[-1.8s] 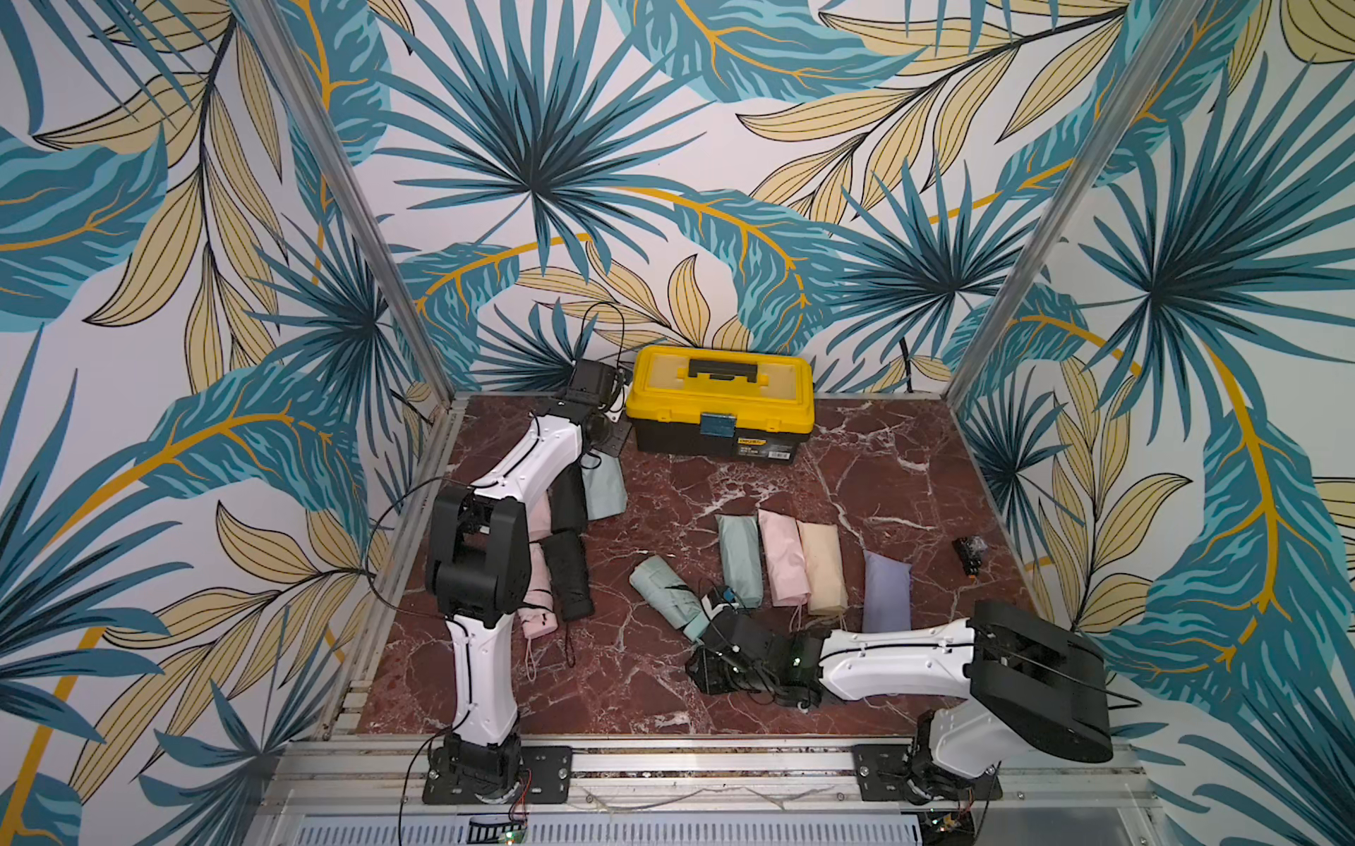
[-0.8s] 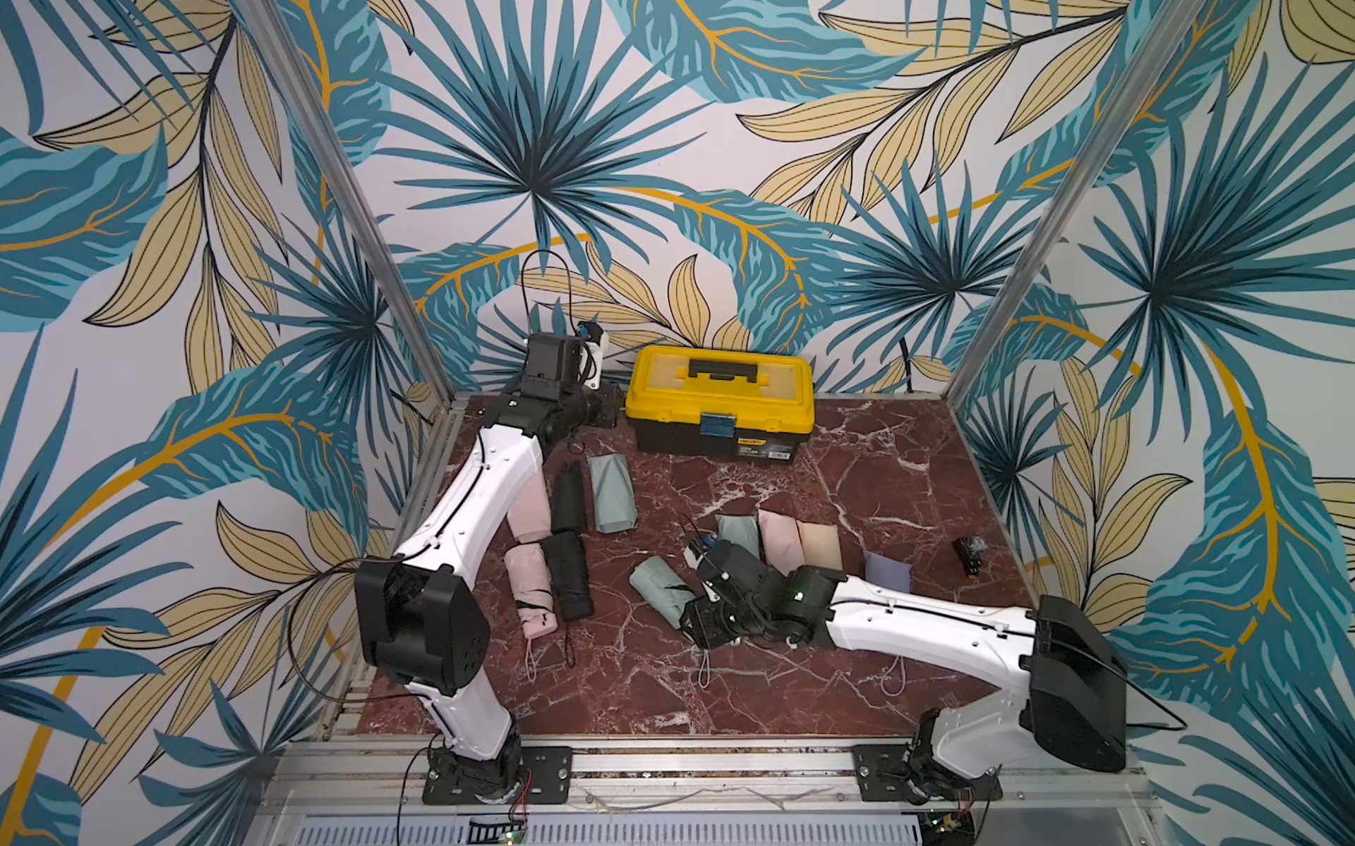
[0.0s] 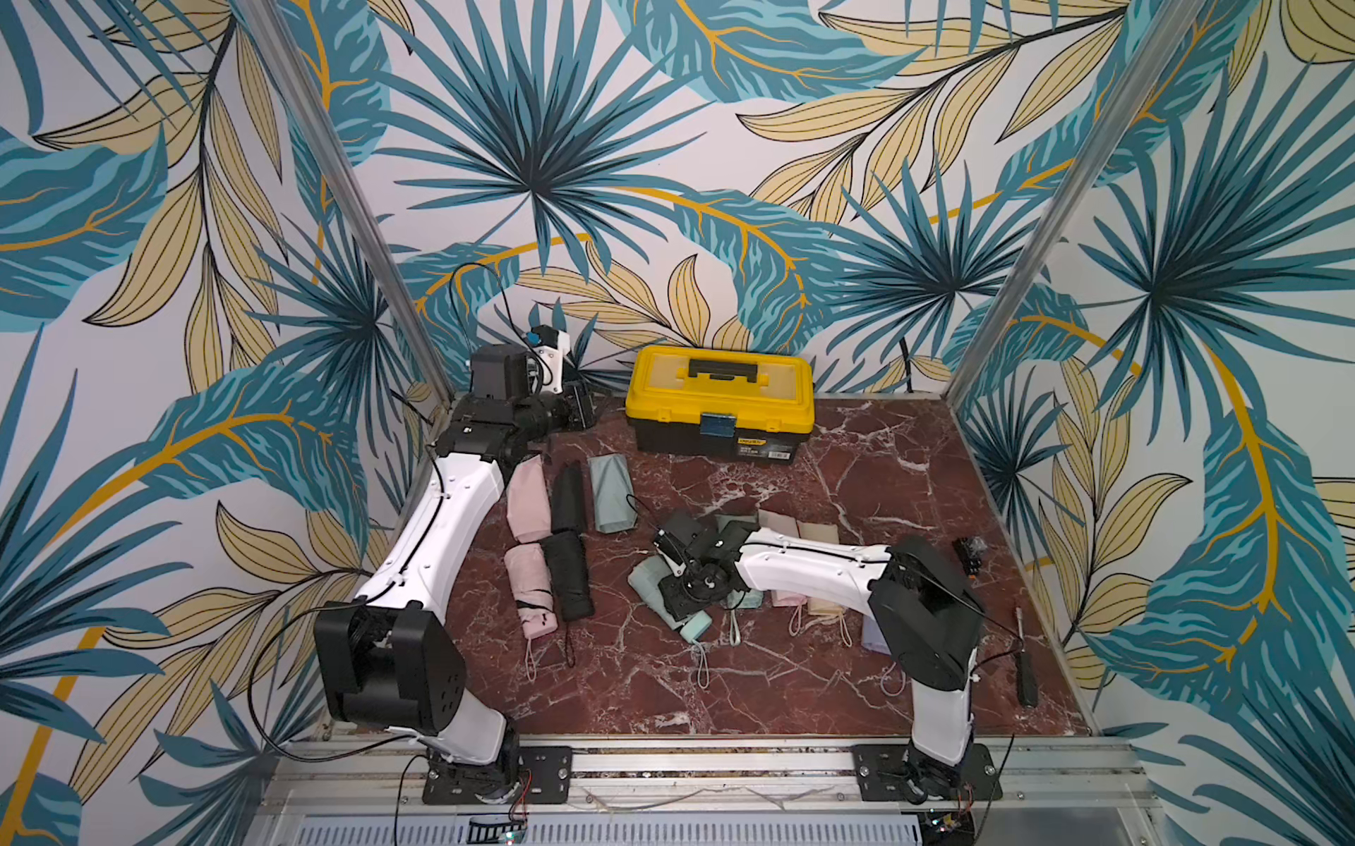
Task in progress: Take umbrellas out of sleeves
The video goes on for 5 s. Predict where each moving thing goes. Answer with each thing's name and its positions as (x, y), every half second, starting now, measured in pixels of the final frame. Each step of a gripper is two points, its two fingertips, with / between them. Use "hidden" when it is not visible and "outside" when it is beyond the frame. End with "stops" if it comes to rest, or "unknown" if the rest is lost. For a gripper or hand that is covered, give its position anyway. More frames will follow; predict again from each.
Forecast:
teal folded umbrella: (669, 599) (644, 588) (616, 577) stops
teal umbrella sleeve: (741, 560) (741, 560) (741, 560) (741, 560) (741, 560) (741, 560) (741, 560) (725, 564) (710, 572) stops
teal folded umbrella: (741, 567) (741, 567) (741, 567) (741, 567) (741, 567) (741, 567) (741, 567) (726, 569) (712, 576) stops
robot's right gripper: (667, 608)/(691, 596) (639, 593)/(663, 591) (612, 581)/(635, 584) (604, 578)/(627, 582) (622, 560)/(651, 558) (723, 570)/(754, 567) (732, 545)/(762, 547) (731, 567)/(754, 567) (703, 581)/(723, 574) (715, 596)/(741, 585) (725, 610)/(755, 601)

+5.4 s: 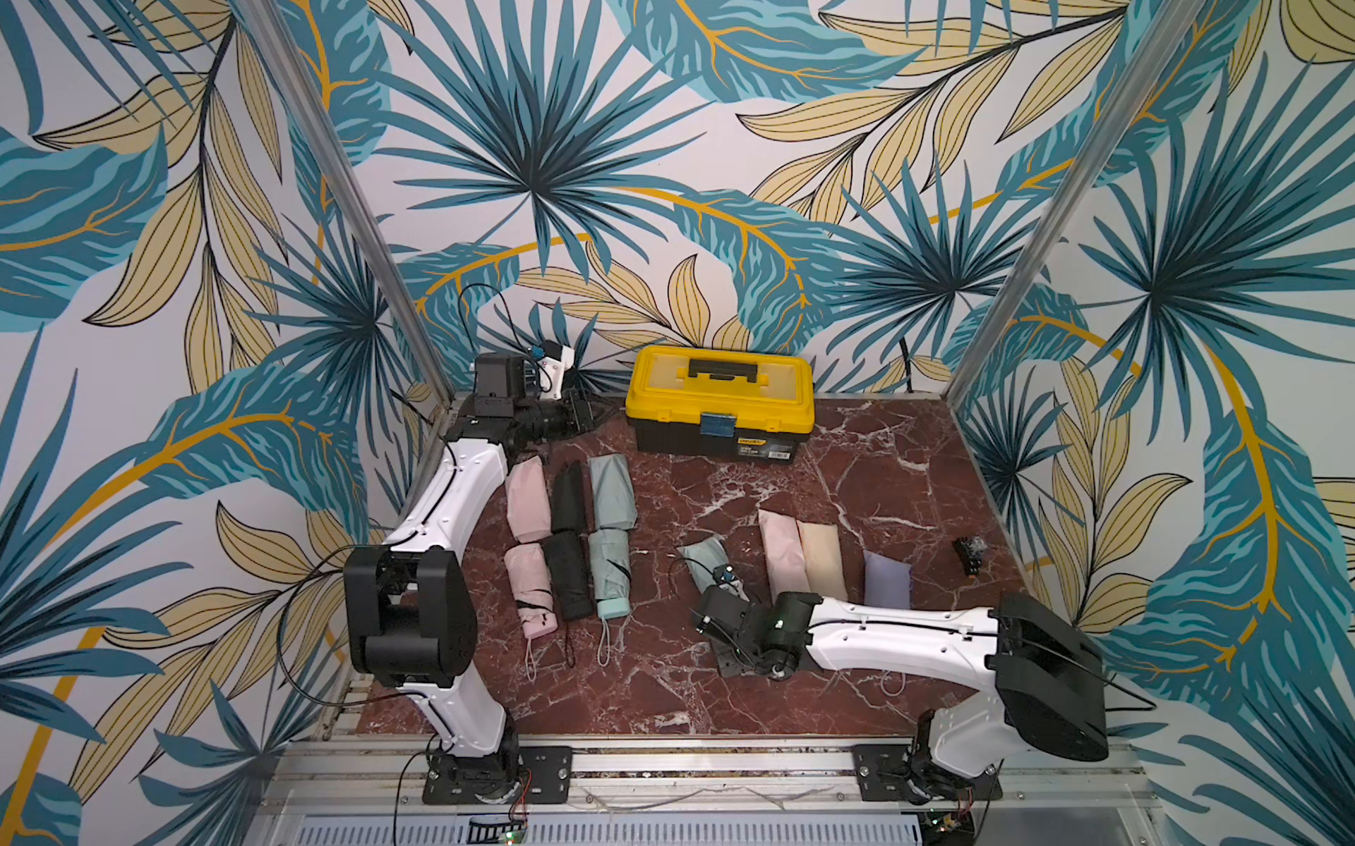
robot's left gripper: (604, 410)/(616, 405) (604, 410)/(616, 405) (604, 410)/(616, 405) (604, 410)/(616, 405) (604, 410)/(616, 405) (605, 412)/(616, 408) (605, 413)/(617, 408) (620, 416)/(632, 412) (649, 483)/(662, 482) (690, 548)/(700, 558) (678, 570)/(680, 583)
robot's right gripper: (716, 650)/(746, 641) (729, 648)/(744, 644) (727, 652)/(740, 648) (734, 656)/(744, 653) (735, 656)/(739, 656) (745, 662)/(750, 660) (744, 661)/(750, 660) (755, 667)/(756, 666) (759, 659)/(760, 658) (774, 653)/(775, 653) (776, 660)/(776, 659)

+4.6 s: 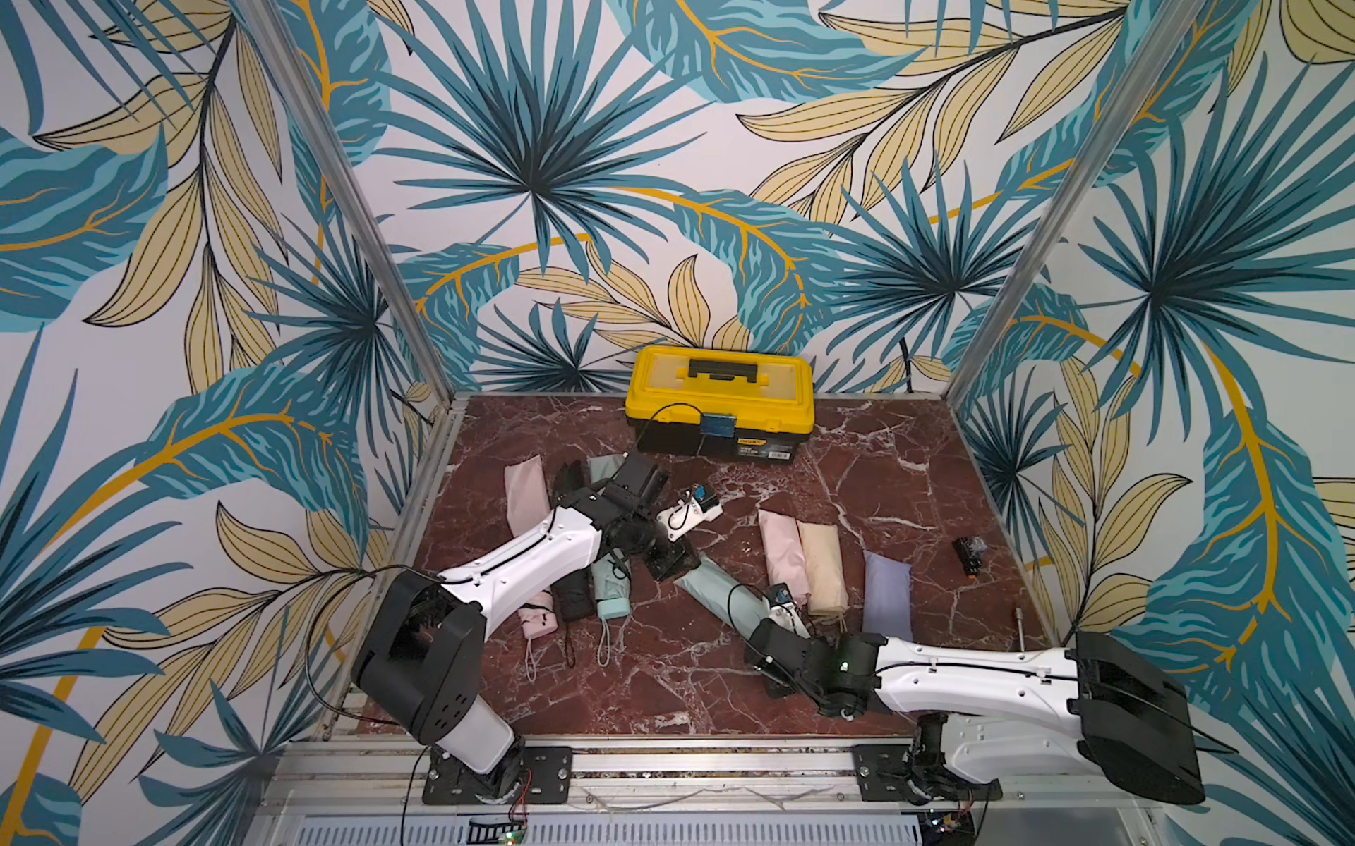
teal umbrella sleeve: (726, 596) (728, 599) (727, 599) (726, 599) (724, 599) (724, 599) (724, 599) (721, 594) (716, 586) (711, 575) (707, 568)
robot's left gripper: (692, 554)/(699, 566) (676, 576)/(678, 589) (673, 590)/(674, 602) (673, 580)/(675, 597) (672, 578)/(673, 597) (682, 588)/(682, 595) (680, 590)/(680, 591) (675, 572)/(675, 573) (672, 560)/(672, 560) (670, 551)/(671, 552) (667, 546)/(667, 546)
robot's right gripper: (775, 655)/(776, 655) (775, 660)/(776, 660) (770, 661)/(771, 661) (770, 664)/(771, 663) (765, 662)/(766, 662) (764, 663)/(765, 662) (760, 662)/(761, 662) (758, 663)/(759, 663) stops

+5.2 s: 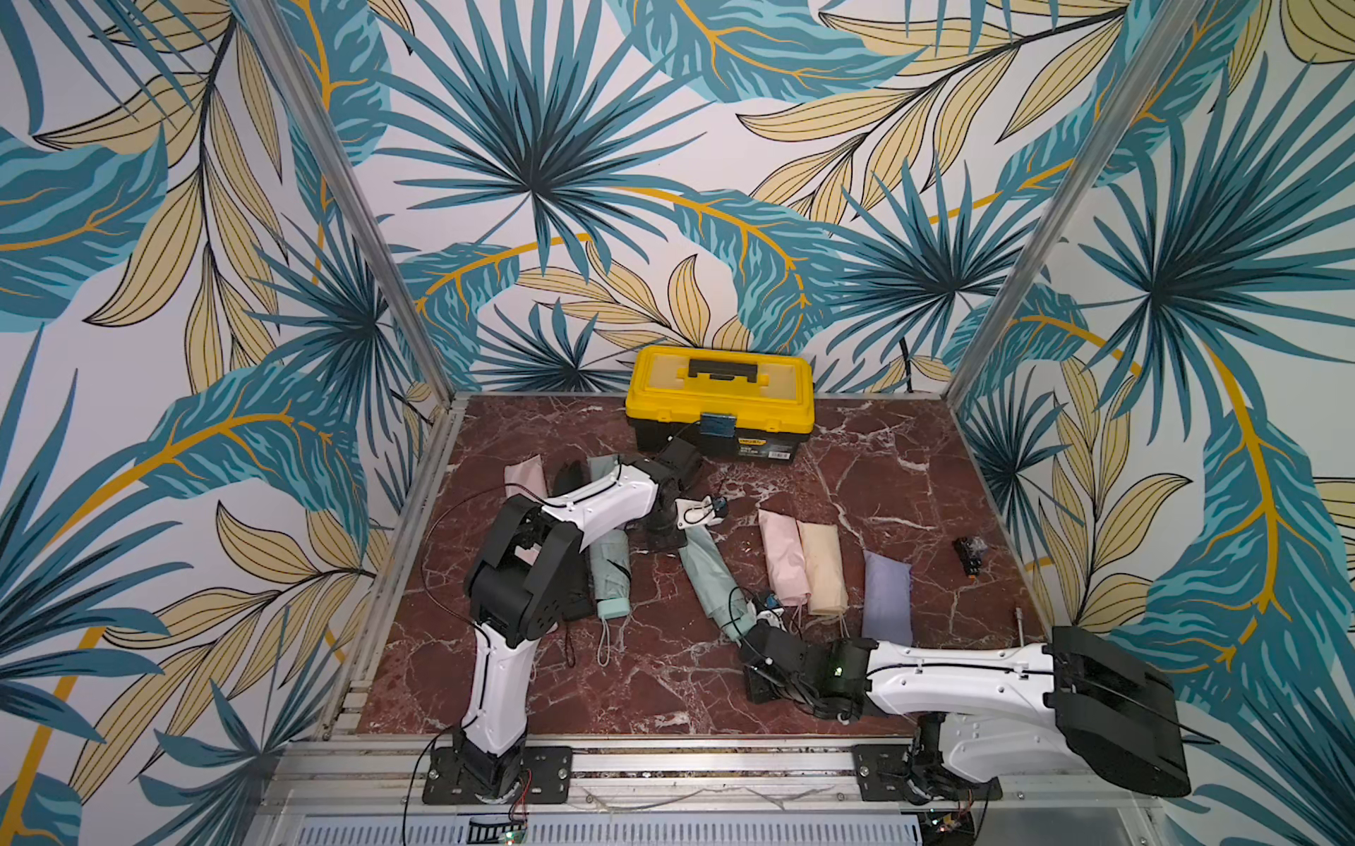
teal umbrella sleeve: (705, 565) (701, 556) (692, 539) (684, 529) (674, 518) (665, 506) (656, 493) stops
robot's left gripper: (667, 538)/(667, 539) (663, 530)/(663, 530) (656, 513)/(656, 514) (649, 500)/(649, 501) (638, 490)/(638, 491) (624, 473)/(624, 473) (621, 451)/(623, 456) (632, 446)/(638, 455) (672, 440)/(681, 450) (672, 428)/(682, 438) (664, 422)/(673, 431)
robot's right gripper: (749, 668)/(750, 668) (749, 672)/(750, 672) (747, 673)/(747, 673) (745, 673)/(746, 673) (736, 670)/(737, 670) (729, 668)/(730, 668) (718, 665)/(720, 665) (711, 667)/(733, 661) (719, 617)/(748, 608) (713, 609)/(740, 600) (710, 606)/(735, 601)

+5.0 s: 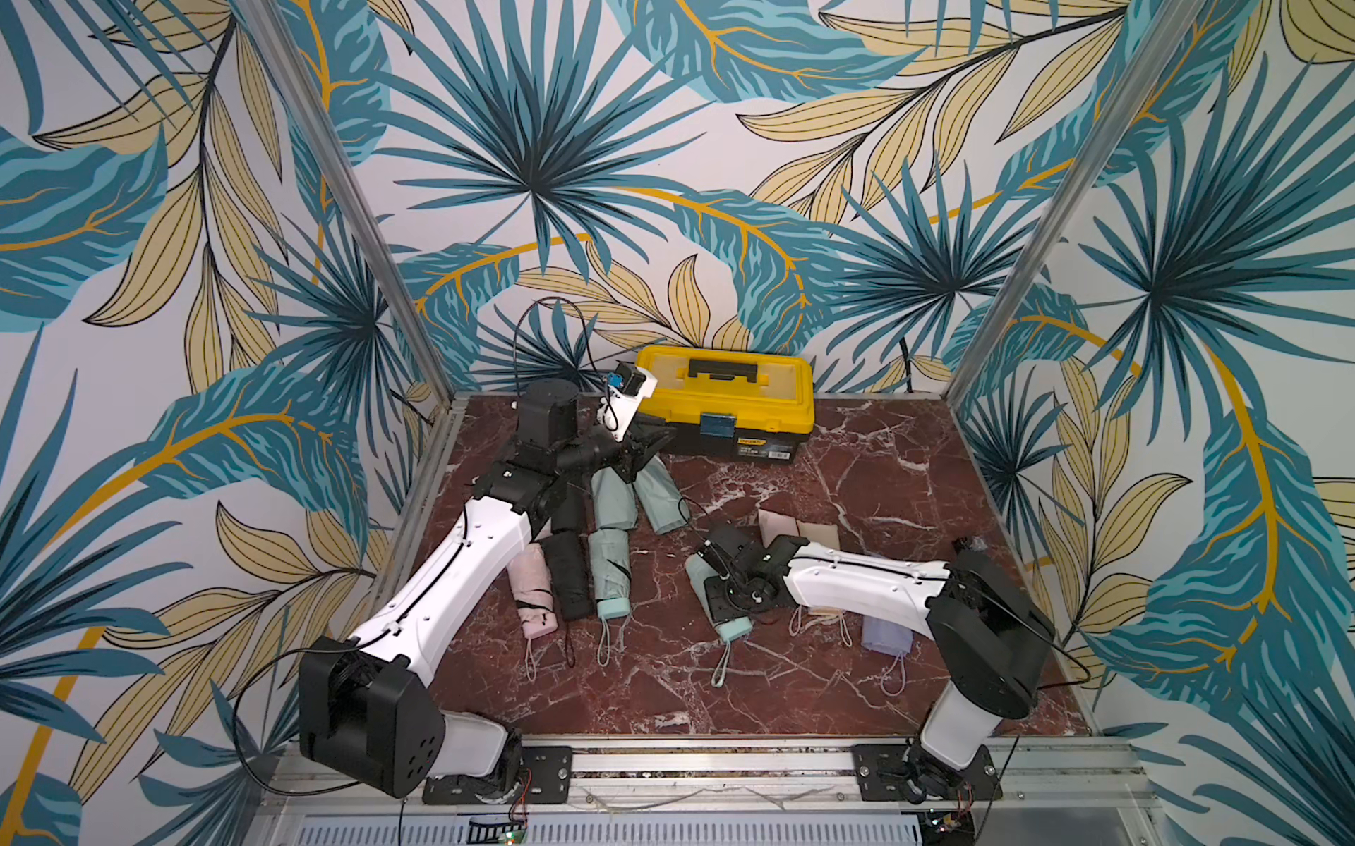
teal folded umbrella: (718, 596) (687, 579) (660, 563) stops
pink sleeved umbrella: (783, 558) (783, 558) (783, 558) (783, 558) (783, 558) (783, 558) (783, 558) (777, 560) (763, 564) (748, 568) (747, 570)
robot's right gripper: (710, 606)/(735, 601) (672, 583)/(697, 583) (653, 569)/(677, 569) (647, 570)/(671, 573) (644, 572)/(670, 577) (670, 572)/(703, 572) (743, 558)/(779, 558) (771, 571)/(802, 572) (767, 579)/(789, 578) (742, 595)/(763, 588) (737, 591)/(767, 583)

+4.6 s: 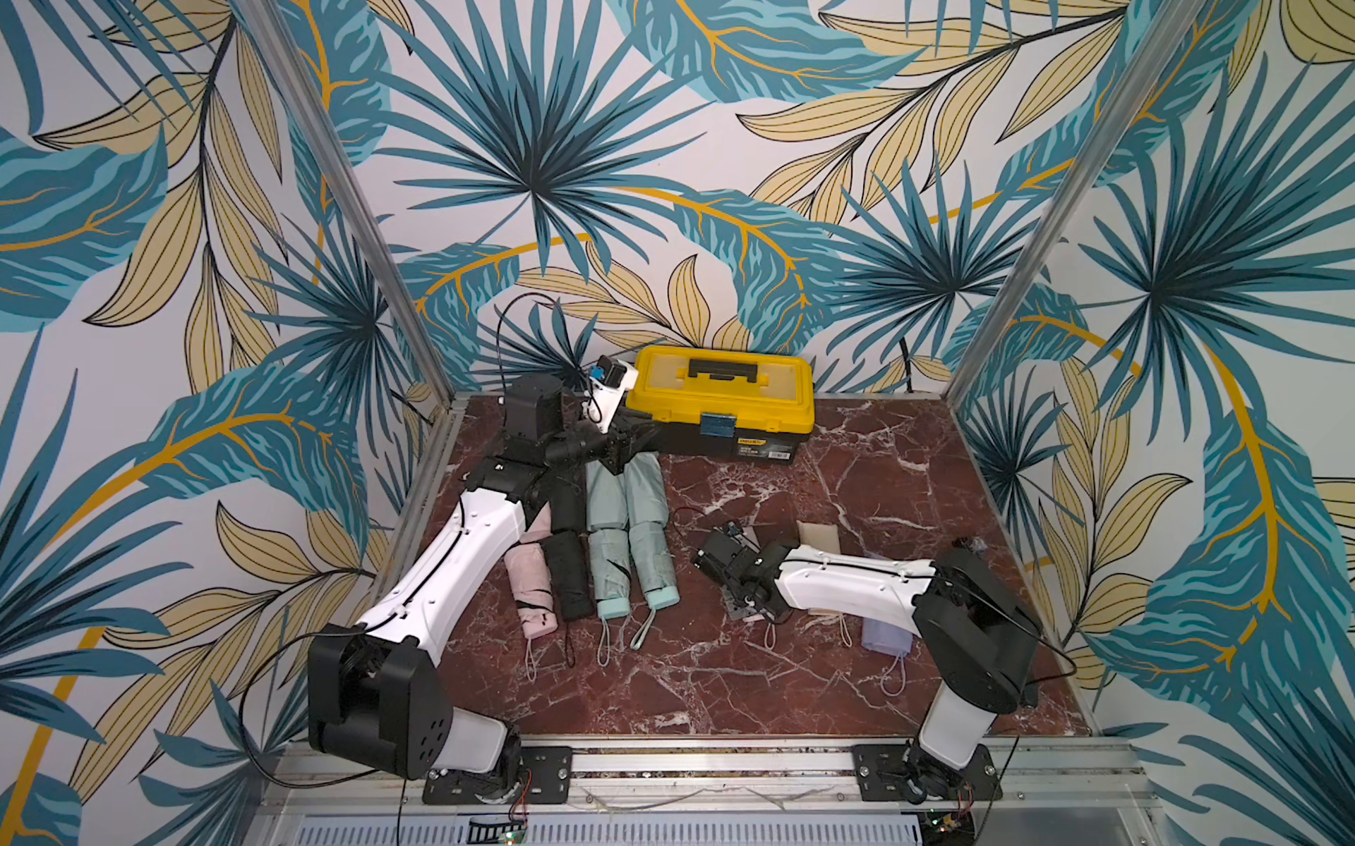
robot's left gripper: (651, 417)/(659, 424) (652, 418)/(661, 425) (653, 420)/(661, 427) (653, 420)/(661, 427) (653, 420)/(661, 427) (653, 420)/(662, 427) (653, 420)/(662, 427) (676, 443)/(683, 450) (732, 527)/(735, 541) (716, 568)/(715, 582) (720, 547)/(719, 561)
robot's right gripper: (742, 595)/(763, 588) (739, 587)/(769, 579) (756, 639)/(783, 635) (757, 637)/(778, 637) (767, 638)/(777, 638) (774, 646)/(784, 646) (780, 646)/(781, 646) (793, 655)/(794, 655) (802, 659)/(803, 659) (796, 659)/(797, 659) (791, 657)/(792, 657)

